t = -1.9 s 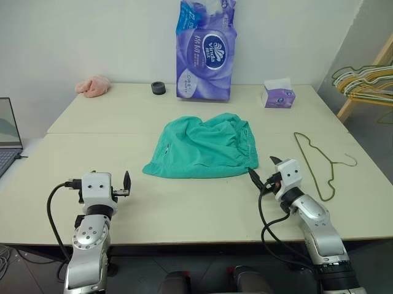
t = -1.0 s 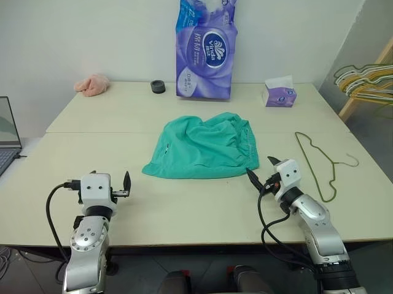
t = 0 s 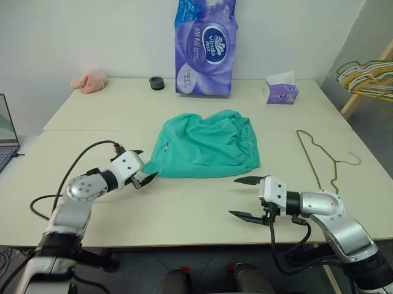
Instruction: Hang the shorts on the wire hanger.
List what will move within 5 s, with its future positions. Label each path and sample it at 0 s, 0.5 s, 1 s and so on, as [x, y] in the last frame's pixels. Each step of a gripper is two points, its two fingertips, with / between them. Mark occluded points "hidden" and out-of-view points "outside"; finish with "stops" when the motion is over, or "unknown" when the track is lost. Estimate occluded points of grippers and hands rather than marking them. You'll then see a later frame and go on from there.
green shorts: [206, 147] [206, 147] [206, 143] [203, 148] [201, 160] [192, 99] [192, 105] [205, 145] [209, 154] [211, 154] [209, 149]
green wire hanger: [325, 162] [325, 162] [323, 160] [320, 158] [318, 158] [311, 152] [305, 148] [313, 153] [317, 156] stops
left gripper: [144, 151]/[158, 172] [161, 152]/[171, 167] [165, 147]/[169, 151] [163, 157]/[165, 160] [160, 185]/[161, 188] [135, 81]/[137, 85] [122, 112]/[124, 115] [135, 208]/[136, 211] [148, 184]/[150, 196] [156, 157]/[159, 180] [161, 150]/[160, 177]
right gripper: [228, 211]/[233, 181] [227, 208]/[233, 177] [233, 183]/[235, 157] [234, 176]/[235, 157] [241, 183]/[243, 174] [247, 102]/[248, 97] [233, 114]/[234, 111] [232, 176]/[232, 173] [230, 192]/[228, 186] [231, 190]/[228, 184] [227, 175]/[225, 166]

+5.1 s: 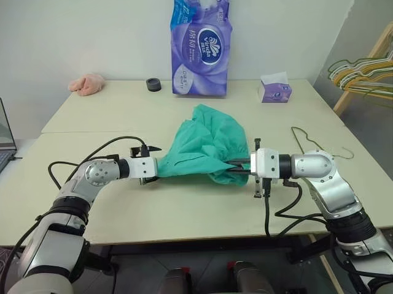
green shorts: [209, 148] [208, 151] [208, 154] [204, 186] [198, 49] [197, 114] [200, 160] [203, 183] [204, 198] stops
green wire hanger: [320, 157] [319, 157] [317, 156] [317, 156] [311, 148] [301, 146] [309, 152] [314, 153] stops
left gripper: [162, 149]/[160, 177] [153, 156]/[152, 173] [143, 165]/[143, 168] [138, 238]/[139, 241] [115, 13]/[118, 17] [141, 131]/[142, 134] [134, 205]/[135, 208] [131, 242]/[132, 246] [145, 220]/[138, 243] [170, 150]/[182, 172] [192, 151]/[201, 176]
right gripper: [225, 171]/[223, 162] [232, 177]/[231, 169] [240, 185]/[241, 178] [255, 233]/[254, 227] [256, 38]/[258, 34] [237, 124]/[237, 121] [243, 188]/[242, 183] [256, 223]/[255, 215] [263, 224]/[251, 200] [243, 173]/[252, 149] [283, 153]/[306, 142]

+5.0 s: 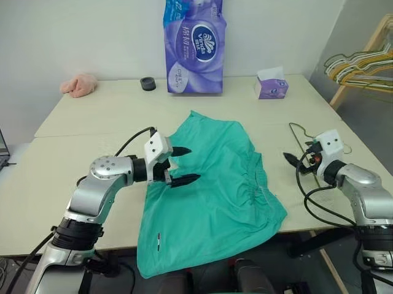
green wire hanger: [317, 153] [308, 149] [309, 152] [294, 129] [223, 132] [198, 143] [197, 145] [197, 151] [198, 155] [205, 158] [207, 159]
left gripper: [192, 151]/[201, 176] [203, 142]/[212, 168] [202, 143]/[211, 171] [165, 121]/[182, 140] [157, 127]/[170, 140] [174, 160]/[181, 177] [176, 174]/[178, 177] [173, 176]/[174, 179] [169, 174]/[170, 176] [175, 172]/[176, 175] [171, 168]/[174, 173]
right gripper: [283, 153]/[306, 142] [308, 156]/[329, 149] [313, 159]/[322, 156] [308, 129]/[312, 127] [241, 123]/[242, 120] [216, 129]/[217, 126] [214, 132]/[215, 126] [221, 148]/[224, 125] [237, 166]/[244, 138] [231, 180]/[234, 159] [235, 177]/[236, 173]

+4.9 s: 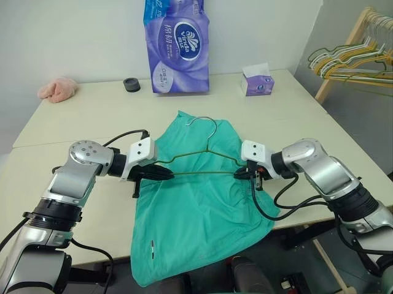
green shorts: [198, 200] [198, 200] [198, 200] [196, 200] [194, 201] [194, 201] [194, 201] [195, 199] [194, 197] [191, 194] [185, 198]
green wire hanger: [205, 161] [214, 150] [260, 156] [295, 173] [287, 173] [294, 177] [284, 173] [266, 169] [256, 158] [247, 138] [217, 144]
left gripper: [173, 173]/[174, 176] [164, 146]/[172, 160] [161, 151]/[169, 165] [165, 155]/[172, 168] [165, 155]/[172, 169] [164, 159]/[170, 173] [163, 159]/[170, 172] [163, 160]/[170, 174] [161, 153]/[169, 166] [145, 120]/[163, 135] [174, 110]/[181, 138]
right gripper: [233, 176]/[235, 173] [240, 177]/[241, 174] [274, 192]/[275, 190] [303, 219]/[305, 216] [298, 216]/[299, 214] [303, 220]/[304, 218] [295, 216]/[296, 213] [277, 210]/[277, 208] [264, 198]/[264, 195] [258, 176]/[259, 173] [245, 165]/[246, 162]

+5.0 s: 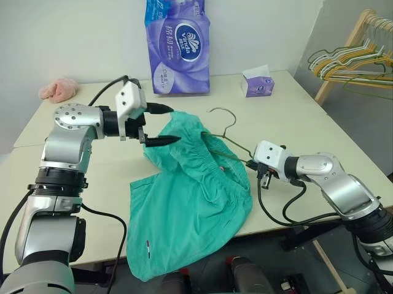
green shorts: [185, 198] [183, 200] [181, 201] [182, 200] [181, 200] [180, 200] [180, 200] [184, 199] [194, 200] [197, 203] [200, 206]
green wire hanger: [217, 144] [206, 150] [197, 153] [197, 151] [197, 148] [198, 148] [198, 148] [198, 145] [199, 141] [194, 153] [189, 165]
left gripper: [174, 110]/[181, 138] [179, 136]/[184, 149] [182, 156]/[184, 157] [182, 157]/[184, 159] [182, 156]/[185, 157] [183, 155]/[186, 157] [184, 155]/[186, 157] [184, 153]/[186, 155] [182, 153]/[184, 156] [177, 163]/[178, 165] [171, 172]/[173, 174]
right gripper: [245, 165]/[246, 162] [239, 163]/[240, 161] [233, 163]/[234, 160] [268, 180]/[272, 157] [241, 205]/[253, 183] [233, 207]/[246, 189] [227, 208]/[234, 201] [232, 189]/[234, 187] [245, 183]/[246, 181] [248, 187]/[249, 185] [251, 191]/[252, 189]

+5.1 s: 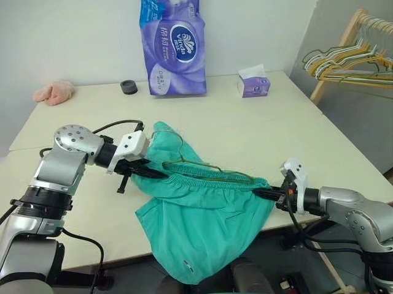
green shorts: [200, 207] [204, 201] [209, 194] [215, 192] [218, 194] [218, 195] [217, 195] [217, 195] [223, 193] stops
green wire hanger: [187, 170] [190, 165] [193, 160] [202, 162] [204, 164] [205, 164] [209, 167] [207, 167] [219, 164] [220, 163] [222, 162]
left gripper: [166, 175]/[168, 177] [170, 168]/[172, 170] [174, 162]/[175, 164] [183, 164]/[185, 166] [186, 167]/[188, 169] [187, 168]/[189, 170] [189, 171]/[192, 172] [193, 153]/[198, 170] [175, 151]/[181, 170] [180, 162]/[183, 169] [182, 166]/[184, 167]
right gripper: [252, 191]/[253, 189] [244, 178]/[245, 176] [236, 165]/[237, 163] [232, 170]/[239, 154] [244, 179]/[250, 153] [239, 180]/[244, 162] [226, 179]/[228, 177] [229, 180]/[231, 178] [240, 178]/[242, 175] stops

